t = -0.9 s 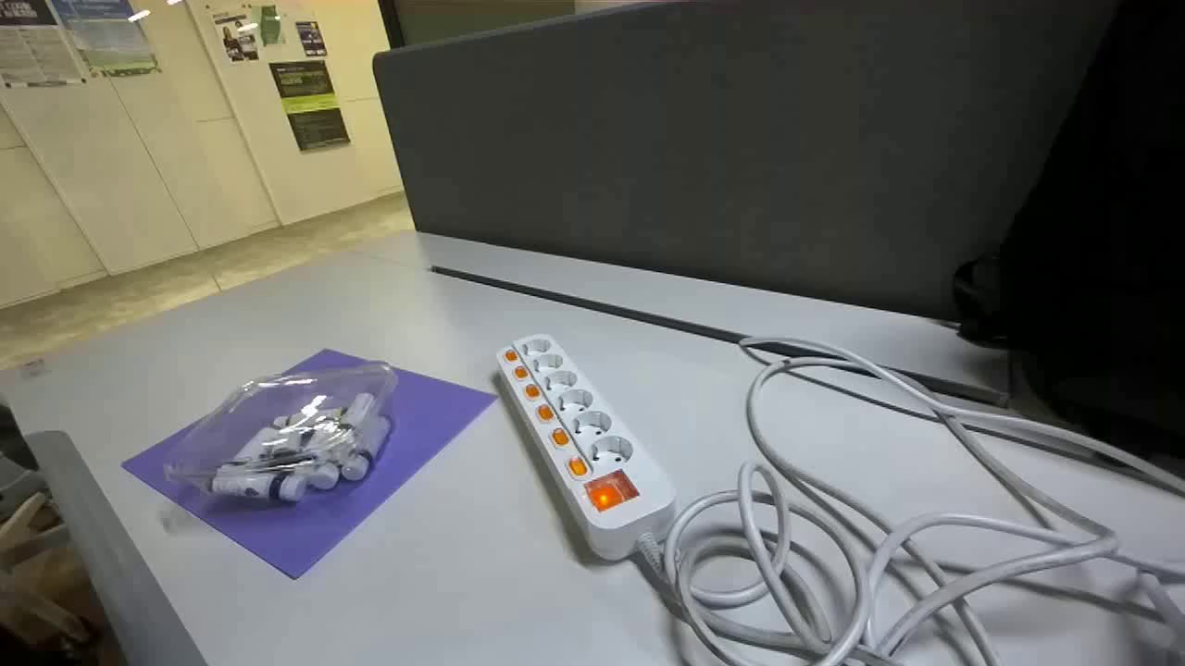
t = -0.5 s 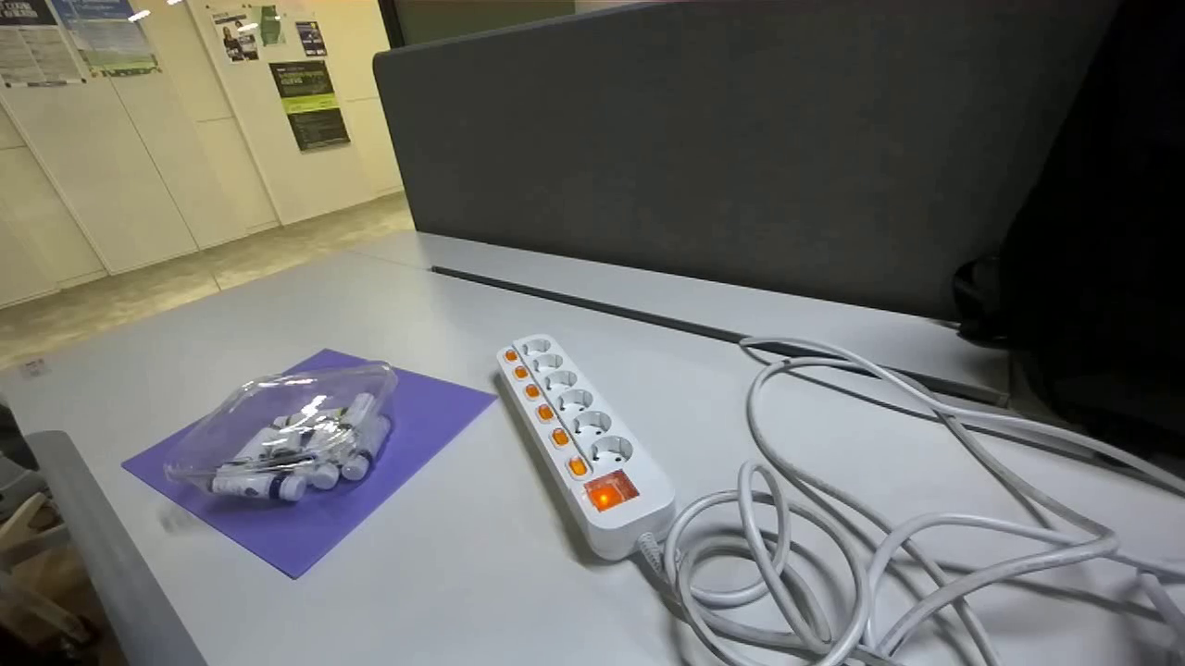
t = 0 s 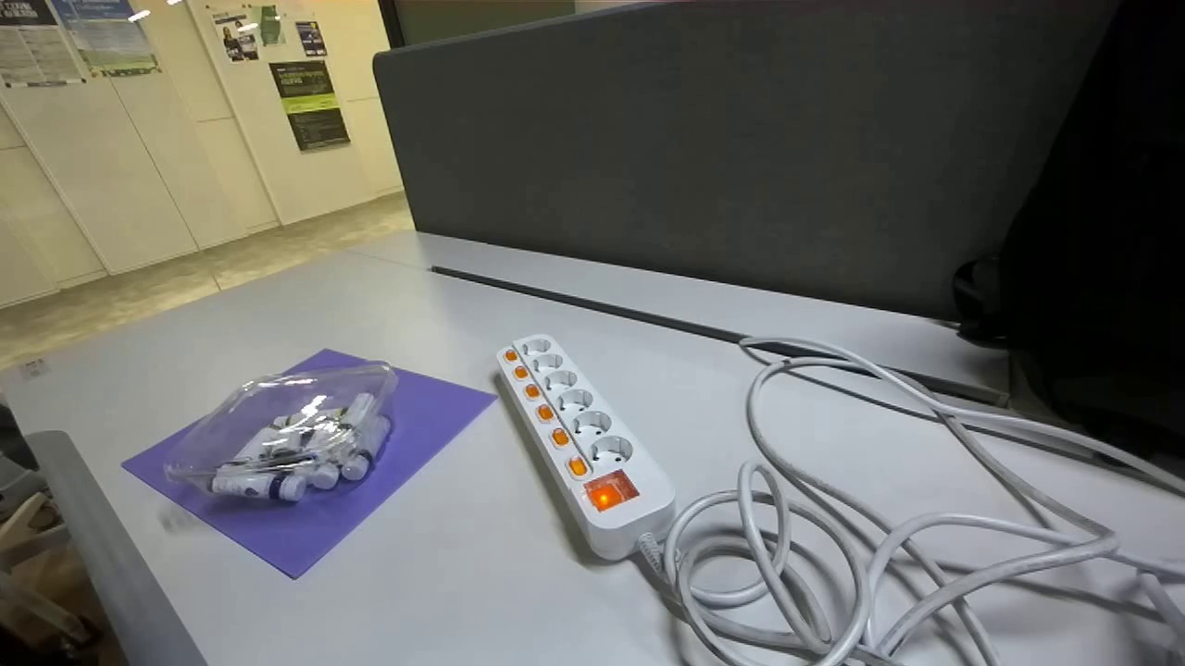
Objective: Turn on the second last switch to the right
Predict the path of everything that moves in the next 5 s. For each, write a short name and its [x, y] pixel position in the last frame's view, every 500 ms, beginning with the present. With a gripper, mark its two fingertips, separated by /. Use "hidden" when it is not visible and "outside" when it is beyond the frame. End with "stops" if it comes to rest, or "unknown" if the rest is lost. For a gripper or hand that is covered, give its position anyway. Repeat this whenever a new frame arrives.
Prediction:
gripper: outside outside [235, 386]/[126, 302] [473, 405]/[369, 372] [536, 464]/[445, 426] [556, 450]/[468, 413] [603, 420]/[540, 391] [580, 416]/[560, 403] [571, 424]/[570, 424] [565, 424]/[564, 423] [549, 420]/[548, 420]

